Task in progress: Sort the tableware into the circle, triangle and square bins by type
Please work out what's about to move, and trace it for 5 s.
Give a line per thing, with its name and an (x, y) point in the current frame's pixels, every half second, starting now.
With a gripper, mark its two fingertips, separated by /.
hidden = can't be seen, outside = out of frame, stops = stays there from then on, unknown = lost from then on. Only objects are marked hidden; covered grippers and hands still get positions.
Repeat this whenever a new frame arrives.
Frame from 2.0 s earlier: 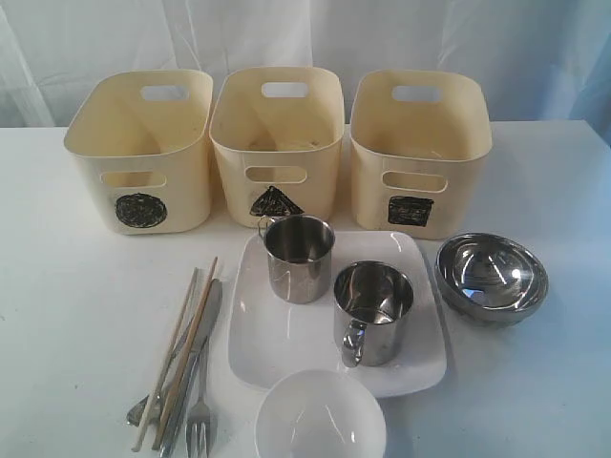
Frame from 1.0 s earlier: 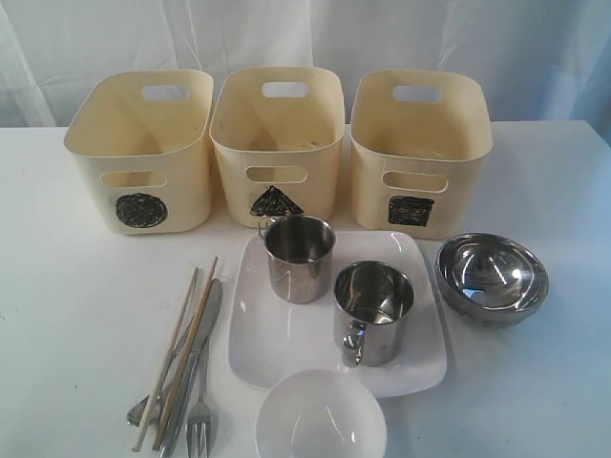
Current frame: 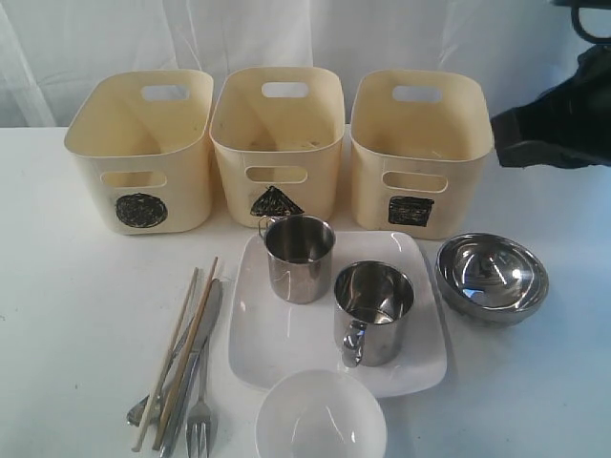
steel bowl: (492, 278) (492, 278) (492, 278) (492, 278) (490, 277) (499, 253) (509, 218) (482, 195) (401, 161) (327, 175) (291, 167)
left gripper: outside outside outside outside outside outside outside outside (59, 105)/(55, 127) (146, 104)/(132, 130) (222, 139)/(208, 153)
right gripper: (493, 124)/(501, 158) (498, 165)/(518, 206) (499, 204)/(527, 250) (489, 239)/(520, 284) (484, 235)/(525, 286) (497, 209)/(534, 258) (515, 176)/(550, 220) (500, 155)/(523, 195) (433, 123)/(438, 156) (353, 138)/(363, 170) (306, 136)/(325, 163)

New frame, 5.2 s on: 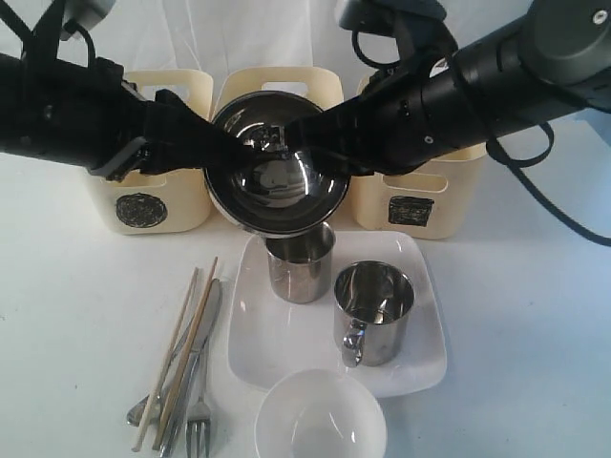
steel bowl: (277, 164) (266, 171) (259, 161) (239, 120) (231, 120) (185, 98) (127, 72) (144, 104) (147, 154) stops
left gripper: (253, 153)/(239, 162) (249, 160)/(233, 170) (243, 150)/(229, 160) (227, 106)/(213, 119) (220, 107)/(205, 121) (173, 86)/(158, 100) (119, 59)/(105, 73) (139, 56)/(134, 74) (140, 60)/(141, 80) (126, 140)/(121, 154) (116, 231)/(110, 247)
right gripper: (286, 135)/(310, 160) (272, 144)/(297, 167) (266, 135)/(290, 158) (243, 100)/(267, 119) (233, 78)/(262, 104) (235, 35)/(274, 74) (234, 42)/(284, 81) (239, 90)/(293, 120) (282, 131)/(318, 155) (293, 165)/(311, 192) (280, 182)/(301, 210)

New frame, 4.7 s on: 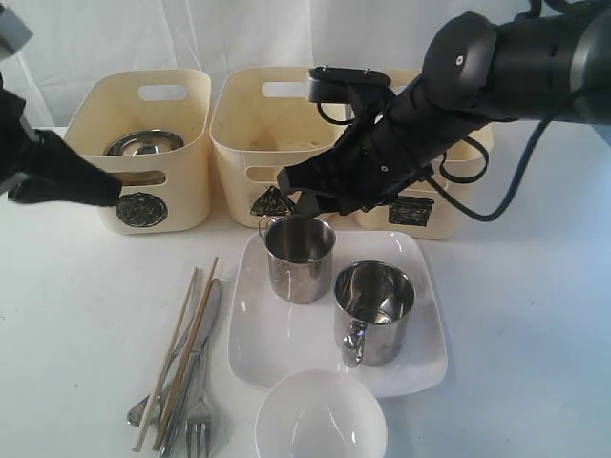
steel mug with wire handle: (299, 258) (299, 258) (299, 258) (299, 258) (300, 258) (303, 258) (307, 258) (309, 259) (301, 262) (301, 212) (242, 135)
left gripper: (121, 185)/(116, 200) (112, 261)/(106, 279) (150, 226)/(147, 241) (179, 221)/(174, 236) (232, 175)/(221, 189) (263, 190)/(249, 210) (293, 205)/(276, 231) (316, 221)/(298, 249) (312, 236)/(296, 254) (310, 188)/(295, 203) (250, 115)/(235, 129)
right gripper: (281, 181)/(299, 210) (279, 182)/(302, 211) (319, 140)/(354, 174) (377, 228)/(403, 266) (381, 265)/(406, 298) (386, 267)/(415, 295) (390, 270)/(423, 292) (400, 263)/(430, 284) (431, 220)/(430, 253) (498, 260)/(508, 338) (529, 298)/(553, 397)

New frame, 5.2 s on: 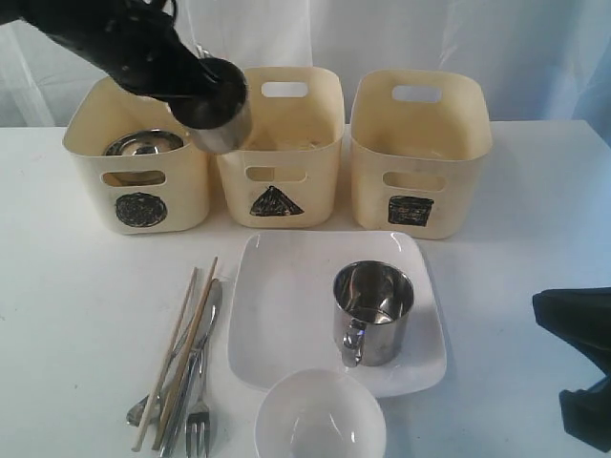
steel bowl: (144, 156) (146, 156) (148, 156) (152, 156) (158, 156) (158, 156) (158, 156) hidden hidden hidden (158, 156)
steel mug with wire handle: (213, 105) (181, 128) (150, 150) (145, 160) (158, 162) (158, 162) (158, 162) hidden hidden hidden (158, 162)
left gripper: (220, 88)/(205, 101) (194, 90)/(174, 104) (168, 93)/(143, 106) (206, 121)/(184, 141) (286, 166)/(272, 198) (317, 211)/(311, 249) (362, 313)/(349, 344) (413, 330)/(359, 329) (422, 332)/(364, 329) (417, 312)/(362, 316) (385, 260)/(332, 265)
right gripper: (535, 307)/(562, 410) (535, 307)/(562, 410) (535, 307)/(562, 410) (536, 316)/(564, 418) (538, 331)/(567, 431) (600, 286)/(609, 382) (606, 302)/(609, 397) (607, 302)/(609, 397) outside outside outside

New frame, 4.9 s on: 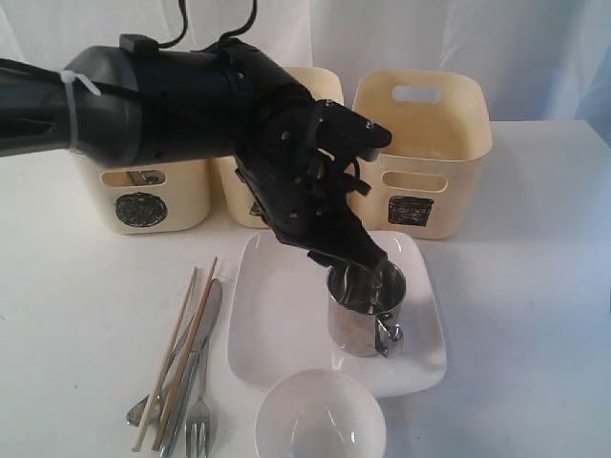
steel mug with thick handle: (366, 306) (366, 306) (354, 273) (297, 169) (152, 27) (116, 61) (153, 113) (168, 134) stops
left gripper: (383, 260)/(329, 264) (391, 256)/(344, 268) (381, 255)/(356, 273) (320, 159)/(300, 178) (168, 20)/(151, 35) (121, 40)/(110, 53) (142, 14)/(134, 22) (195, 68)/(190, 78) (222, 212)/(211, 228) (236, 271)/(238, 298) (209, 241)/(211, 263)
right gripper: outside outside outside outside outside outside outside outside outside (557, 279)/(582, 396) (507, 256)/(537, 326)

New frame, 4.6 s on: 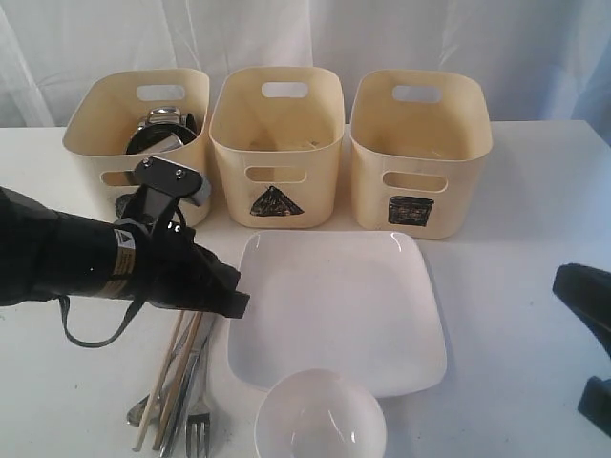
white square plate: (336, 313) (336, 313) (336, 313) (336, 313) (335, 313) (332, 311) (328, 304) (324, 271) (322, 206) (376, 70) (490, 32)
left gripper: (239, 279)/(244, 308) (202, 231)/(203, 252) (179, 199)/(180, 217) (178, 194)/(183, 216) (176, 193)/(183, 214) (174, 191)/(181, 211) stops
right gripper: (557, 279)/(582, 396) (495, 250)/(525, 308) (447, 223)/(476, 256) (425, 222)/(444, 270) (411, 244)/(424, 294) (401, 247)/(414, 298) (396, 232)/(406, 284) (398, 180)/(404, 231) (416, 117)/(409, 164) (463, 14)/(447, 40) outside

